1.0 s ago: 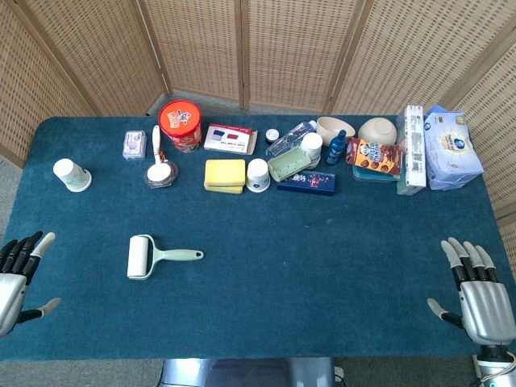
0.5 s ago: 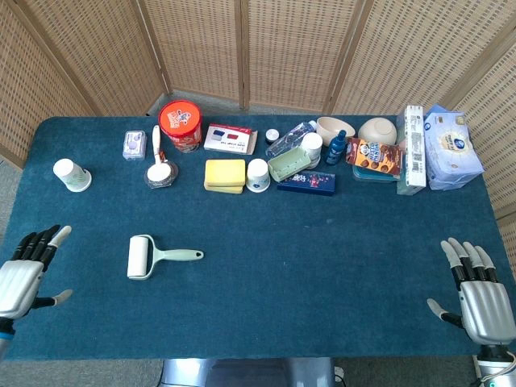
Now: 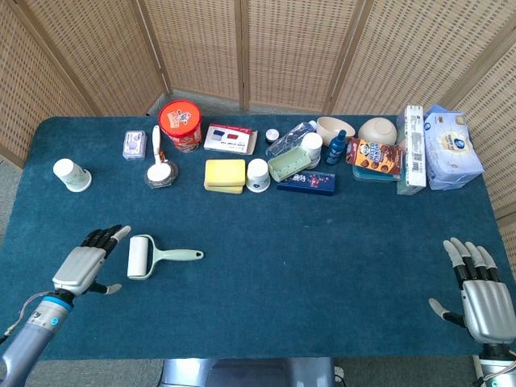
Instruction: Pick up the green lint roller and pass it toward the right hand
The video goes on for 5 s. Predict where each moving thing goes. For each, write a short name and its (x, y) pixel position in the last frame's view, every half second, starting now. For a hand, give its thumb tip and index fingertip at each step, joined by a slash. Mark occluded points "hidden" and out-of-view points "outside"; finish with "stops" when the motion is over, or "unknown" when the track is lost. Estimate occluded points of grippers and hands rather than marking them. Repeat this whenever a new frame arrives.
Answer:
green lint roller: (160, 256) (160, 256) (160, 256) (163, 249) (175, 246) (209, 252) (245, 263) (267, 267) (276, 268) (280, 271) (281, 274)
left robot hand: (120, 286)/(129, 227) (133, 284)/(143, 227) (139, 281)/(148, 226) (144, 276)/(154, 225) (154, 274)/(166, 222) (184, 278)/(203, 226) (218, 287)/(240, 235) (240, 293)/(260, 239) (249, 294)/(268, 239) (253, 296)/(273, 243) (253, 298)/(274, 249)
right robot hand: (430, 300)/(445, 242) (431, 299)/(447, 240) (431, 299)/(447, 240) (431, 299)/(447, 240) (419, 303)/(428, 245) (381, 306)/(378, 249) (347, 302)/(337, 245) (318, 306)/(303, 249) (306, 301)/(291, 244) (305, 285)/(294, 258) (305, 283)/(296, 264)

